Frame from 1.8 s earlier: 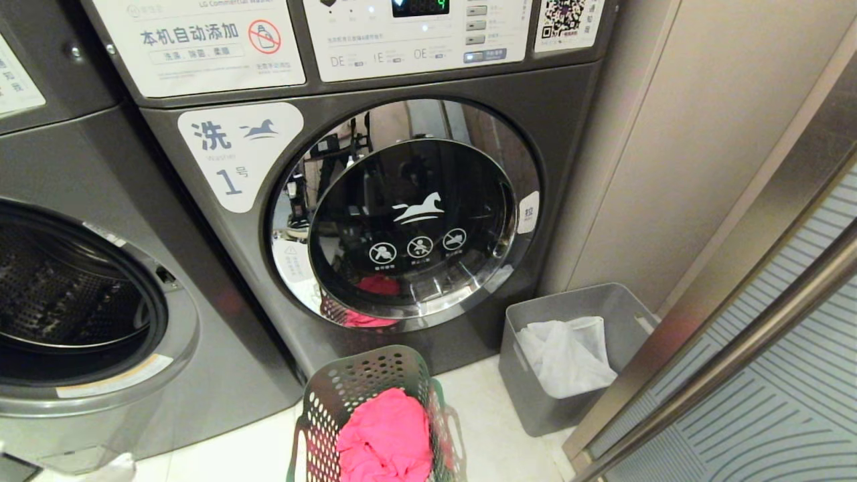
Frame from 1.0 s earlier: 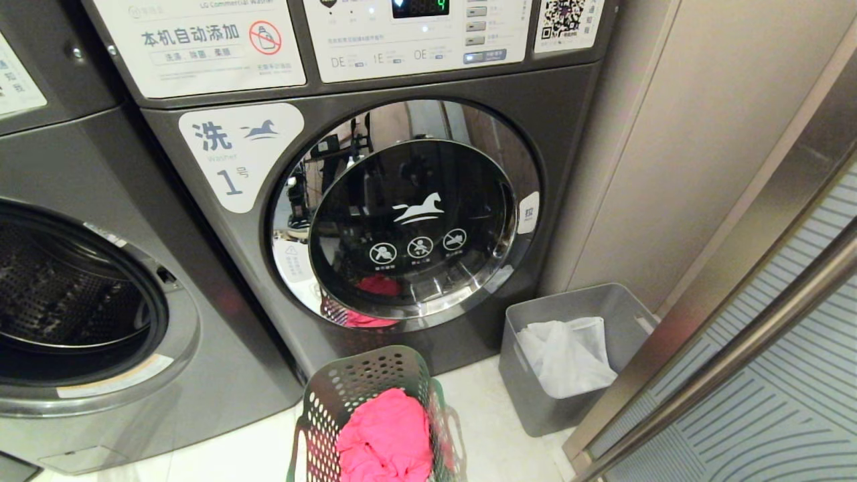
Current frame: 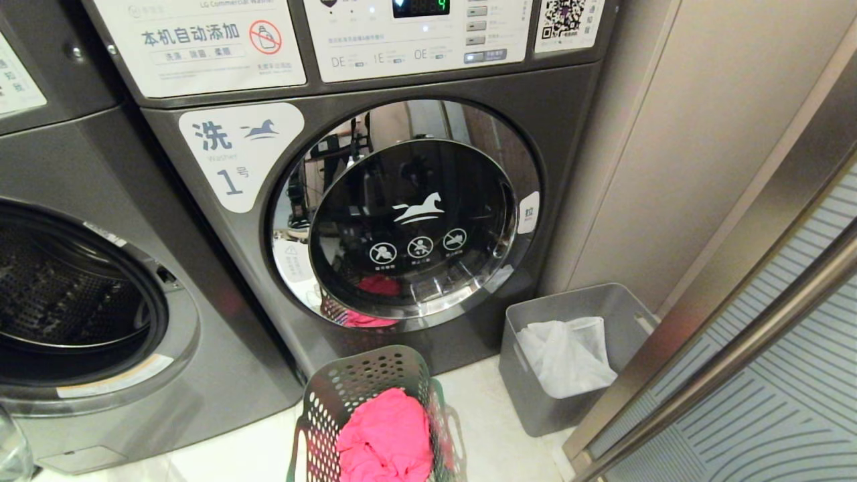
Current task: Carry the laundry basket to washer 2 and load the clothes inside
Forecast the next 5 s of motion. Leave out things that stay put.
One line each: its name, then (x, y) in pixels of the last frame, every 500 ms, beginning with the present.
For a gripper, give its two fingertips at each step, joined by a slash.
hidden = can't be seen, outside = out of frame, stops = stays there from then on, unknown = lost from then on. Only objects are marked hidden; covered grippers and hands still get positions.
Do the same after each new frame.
robot's left gripper: outside outside outside outside outside outside outside outside (3, 470)/(8, 470) outside outside

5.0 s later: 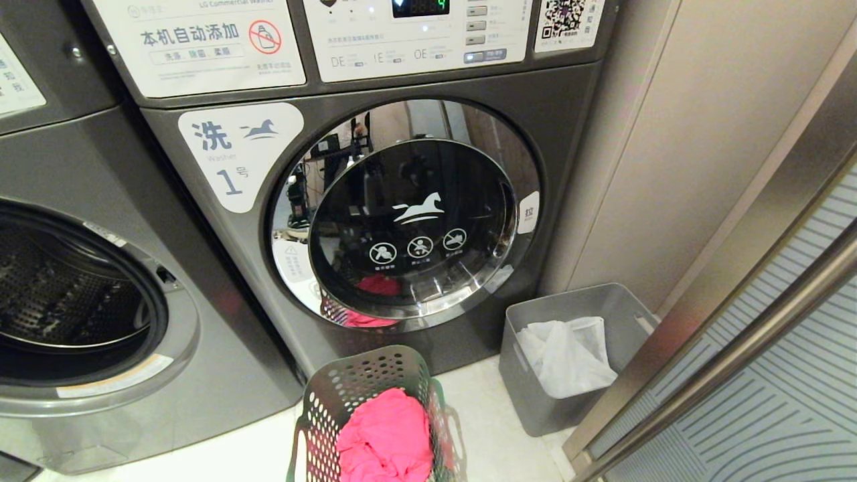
green perforated laundry basket: (374, 430) (374, 430) (374, 430) (428, 425) (458, 424) (483, 424) (533, 423) (573, 422) (612, 421) (636, 422) (639, 416)
bright pink garment: (384, 439) (384, 439) (384, 439) (431, 437) (456, 436) (475, 436) (514, 435) (552, 434) (589, 433) (612, 434) (613, 427)

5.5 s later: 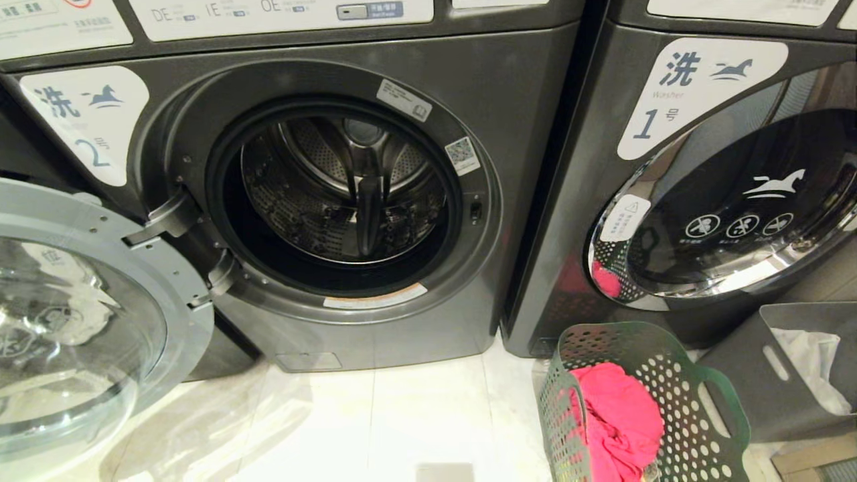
green perforated laundry basket: (643, 411) (648, 401) (658, 392) (668, 384) stops
bright pink garment: (615, 420) (619, 408) (624, 395) (631, 384) stops
yellow garment: hidden (620, 466) (624, 456) (630, 443) stops
robot's right gripper: outside outside outside outside outside outside outside (711, 475)/outside (658, 432)/(707, 438) (634, 421)/(678, 420) (616, 395)/(658, 391)

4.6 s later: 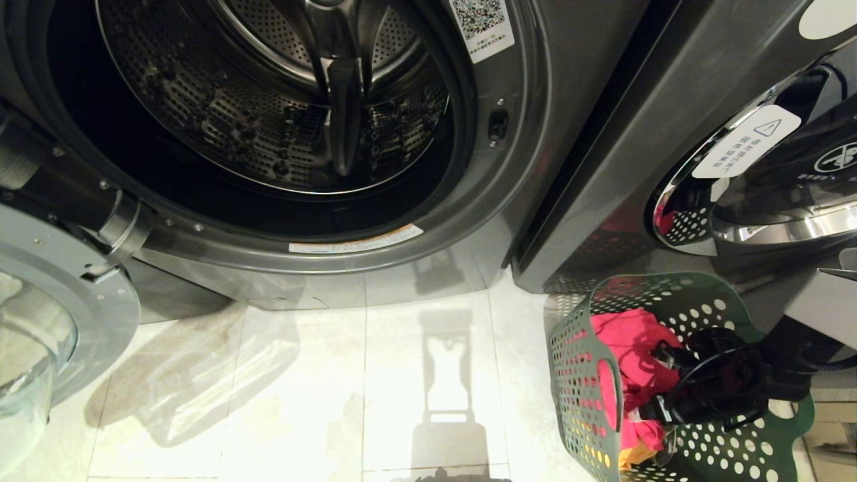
green perforated laundry basket: (672, 380) (672, 380) (673, 382) (681, 395) stops
bright pink garment: (633, 379) (631, 377) (629, 378) (634, 389) (635, 391) (636, 391) (640, 390) (647, 394) (679, 409) (712, 435) (743, 465)
yellow garment: (633, 438) (633, 438) (634, 440) (640, 450) (641, 453) (641, 453) (645, 450) (650, 448) (666, 454) hidden hidden
robot's right gripper: (631, 419)/(675, 417) (610, 394)/(651, 389) (599, 401)/(638, 395) (607, 423)/(649, 419) (609, 420)/(645, 417) (624, 418)/(630, 418) (629, 417)/(635, 416) (645, 409)/(652, 409) (685, 424)/(693, 423) outside outside

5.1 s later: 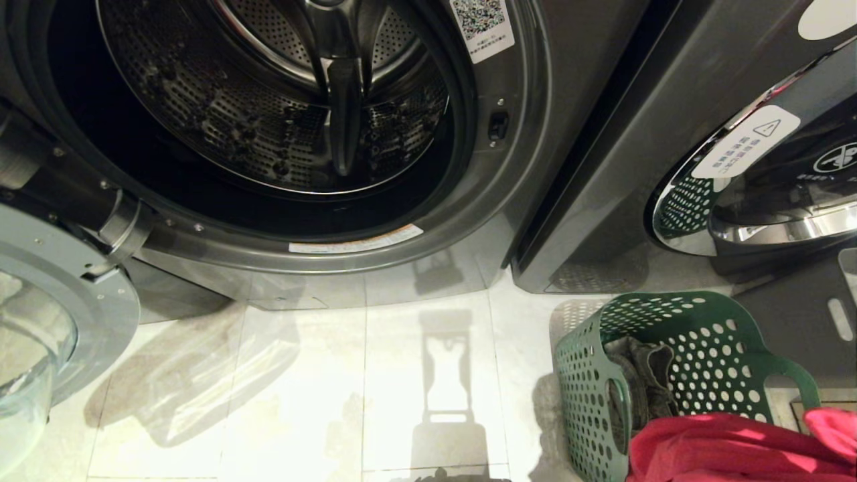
green perforated laundry basket: (683, 398) (683, 398) (683, 398) (683, 398) (684, 398) (699, 399) (739, 400) (765, 400) (776, 402) stops
bright pink garment: (747, 469) (740, 441) (739, 420) (749, 408) (753, 403) (763, 403) (754, 402) (744, 396) (728, 382) (668, 377) (607, 340)
yellow garment: hidden hidden (688, 477) (698, 472) (704, 467) (717, 466) (710, 457) (702, 450) (676, 441) (635, 438) (589, 402)
robot's right gripper: outside outside outside outside outside outside outside outside (806, 432)/(814, 427) (720, 436)/(724, 425) (597, 352)/(605, 344)

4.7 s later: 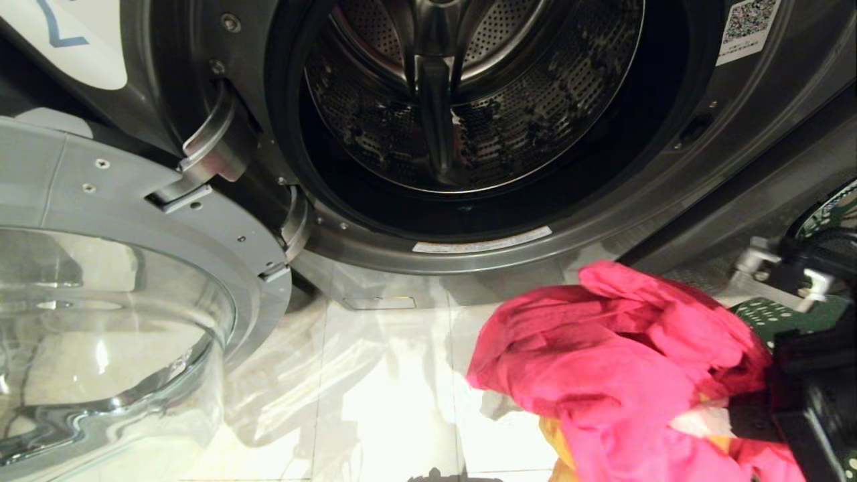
bright pink garment: (633, 376) (583, 309) (533, 241) (490, 186) (469, 146) (470, 100) (474, 134) (479, 168) (486, 179) stops
yellow garment: (613, 436) (568, 371) (523, 306) (488, 255) (478, 225) (476, 187) (480, 196) (485, 205) hidden hidden hidden
robot's right gripper: (661, 407)/(666, 396) (563, 289)/(573, 285) (528, 215)/(538, 213) (481, 161)/(491, 161) (471, 102)/(482, 103) (481, 54)/(493, 55) (482, 96)/(494, 95) (488, 173)/(498, 173) (494, 177)/(505, 177) (496, 179)/(507, 178) (498, 186)/(508, 185)

